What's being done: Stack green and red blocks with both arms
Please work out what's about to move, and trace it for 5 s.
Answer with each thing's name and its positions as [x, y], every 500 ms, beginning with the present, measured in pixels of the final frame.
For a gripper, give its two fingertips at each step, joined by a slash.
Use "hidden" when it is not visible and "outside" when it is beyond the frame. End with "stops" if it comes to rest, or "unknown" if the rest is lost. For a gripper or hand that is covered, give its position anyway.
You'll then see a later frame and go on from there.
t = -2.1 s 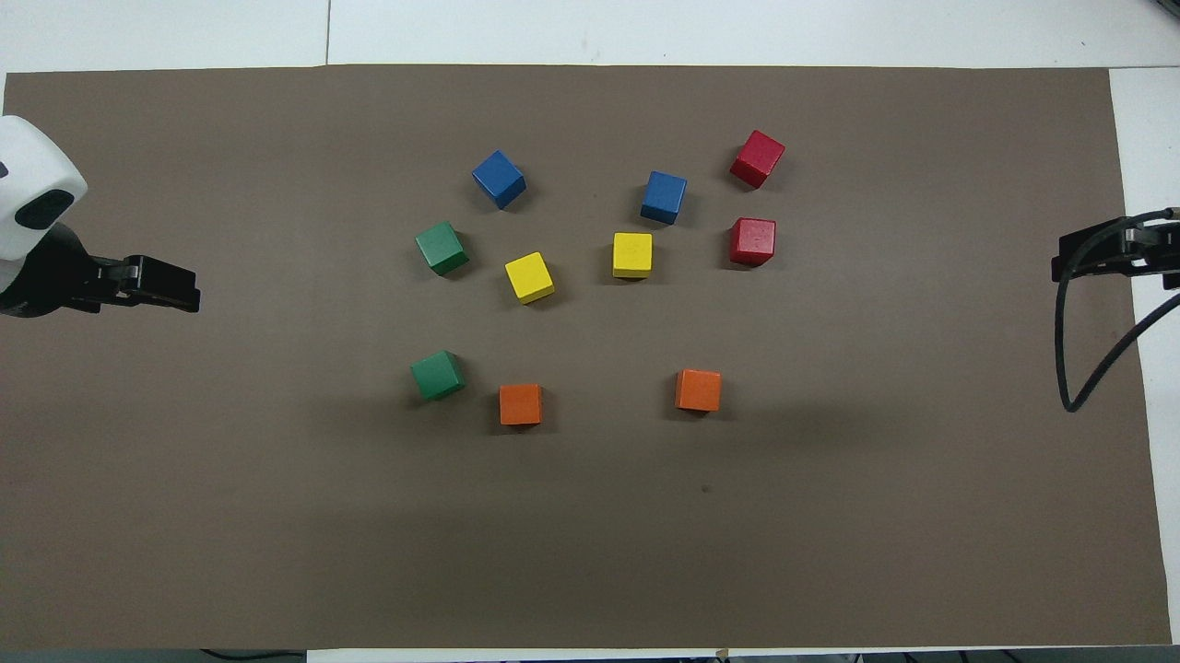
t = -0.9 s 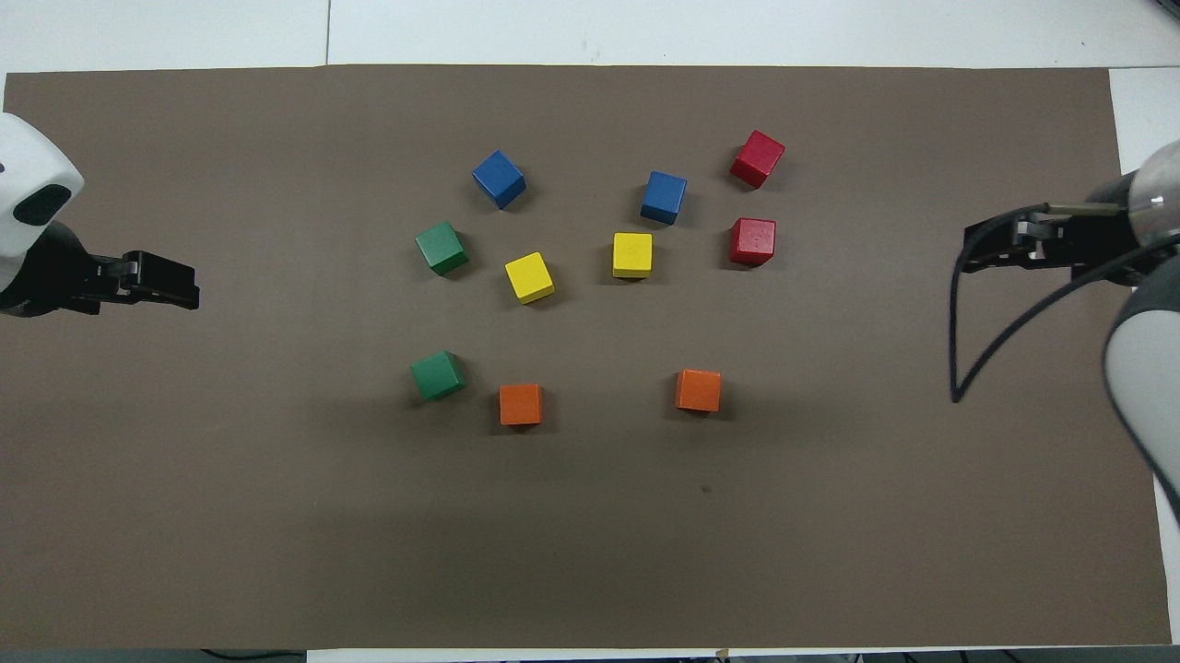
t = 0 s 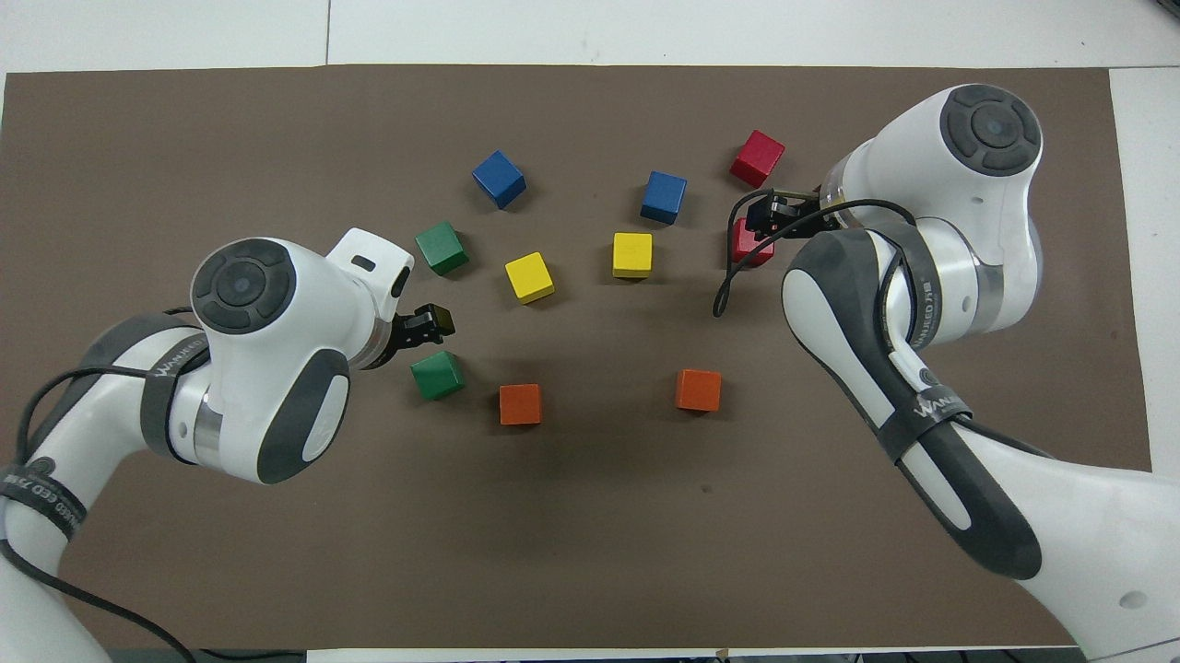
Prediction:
green block: [437, 376] [437, 376] [437, 376] [340, 337] [262, 309] [247, 303] stops
red block: [752, 241] [752, 241] [752, 241] [752, 241] [752, 241] [827, 239] [915, 243] [929, 252] [926, 252] [926, 252] hidden
robot's left gripper: [440, 334]/[377, 361] [466, 346]/[407, 376] [460, 362]/[421, 379] [387, 339]/[350, 347] [259, 302]/[221, 303] [268, 298]/[231, 298] [273, 304]/[236, 304] [266, 284]/[201, 285] [367, 225]/[300, 248] [450, 204]/[396, 242] [460, 222]/[407, 256]
robot's right gripper: [818, 245]/[752, 232] [804, 241]/[739, 233] [796, 238]/[733, 230] [785, 237]/[727, 230] [768, 239]/[733, 235] [810, 233]/[773, 230] [958, 243]/[918, 241] [945, 249]/[908, 249] [945, 248]/[902, 247] [967, 224]/[898, 218] [887, 183]/[818, 158]

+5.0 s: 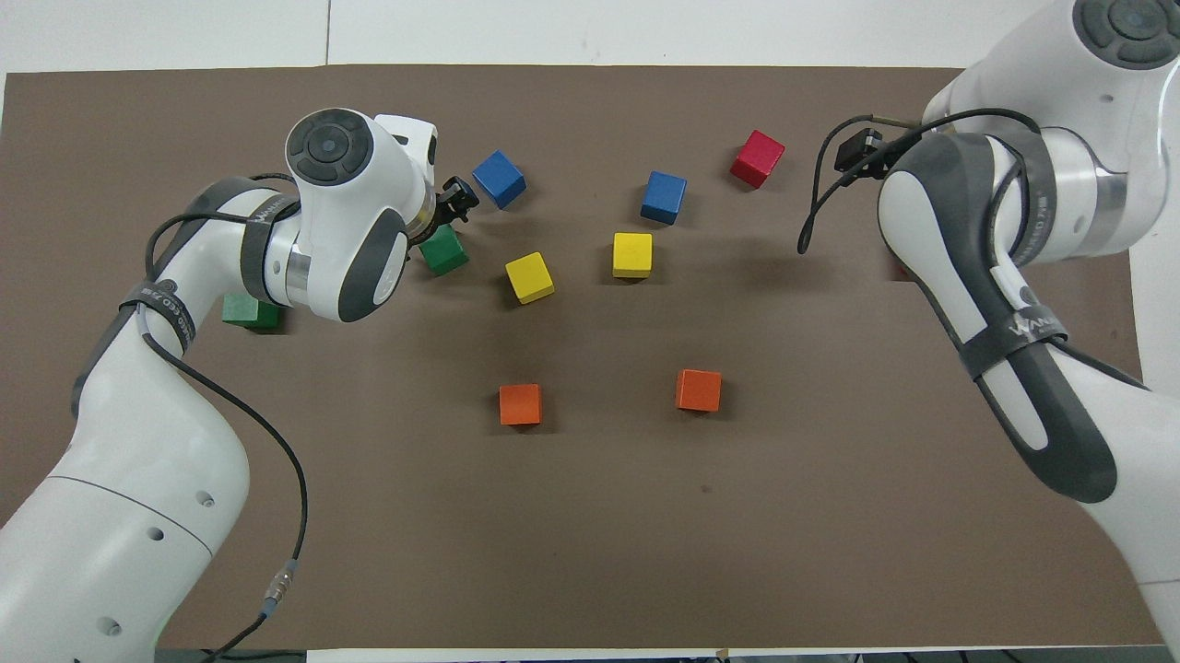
green block: [441, 249] [434, 259] [290, 270] [223, 291] [213, 294] [219, 293] stops
red block: [756, 158] [756, 158] [756, 158] hidden hidden hidden hidden [756, 158] [756, 158] hidden [938, 223]
robot's left gripper: [459, 220]/[406, 254] [448, 241]/[416, 260] [306, 255]/[264, 262] [237, 288]/[195, 291] [240, 287]/[200, 288] [245, 285]/[205, 286] [247, 288]/[208, 289] [254, 288]/[201, 289] [250, 292]/[181, 294] [176, 344]/[90, 346] [163, 353]/[74, 356]
robot's right gripper: [894, 188]/[825, 163] [827, 163]/[765, 138] [809, 141]/[748, 115] [795, 146]/[736, 121] [792, 152]/[735, 127] [785, 154]/[728, 129] [776, 153]/[730, 131] [767, 153]/[736, 138] [791, 169]/[756, 158] [907, 167]/[863, 165] [951, 213]/[910, 213]

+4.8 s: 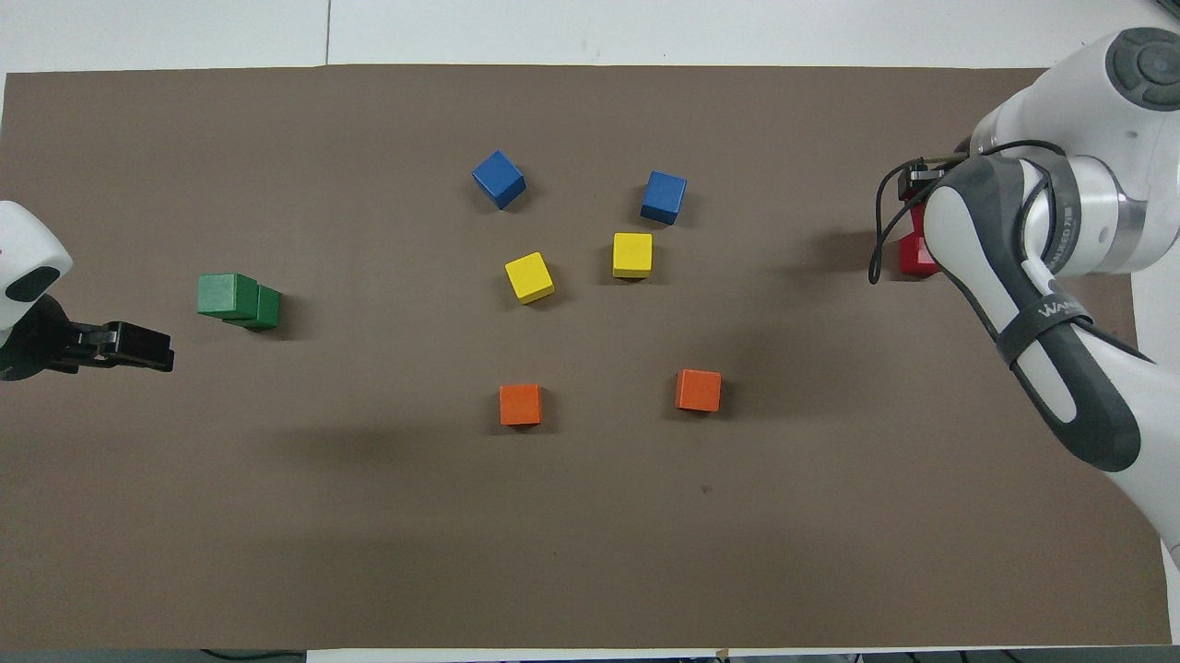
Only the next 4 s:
red block: [938, 215] [937, 237] stops
robot's left gripper: [161, 358]/[71, 362] [172, 333]/[84, 335] [175, 332]/[87, 333] [177, 325]/[89, 326] [165, 314]/[74, 315] [146, 310]/[51, 311] stops
robot's right gripper: [951, 196]/[910, 197] [949, 217]/[909, 218] [954, 222]/[914, 223] [957, 223]/[917, 223] [960, 225]/[912, 224] [973, 221]/[906, 219] [1058, 204]/[975, 202] [1134, 261]/[1036, 258] [1144, 272]/[1044, 269]

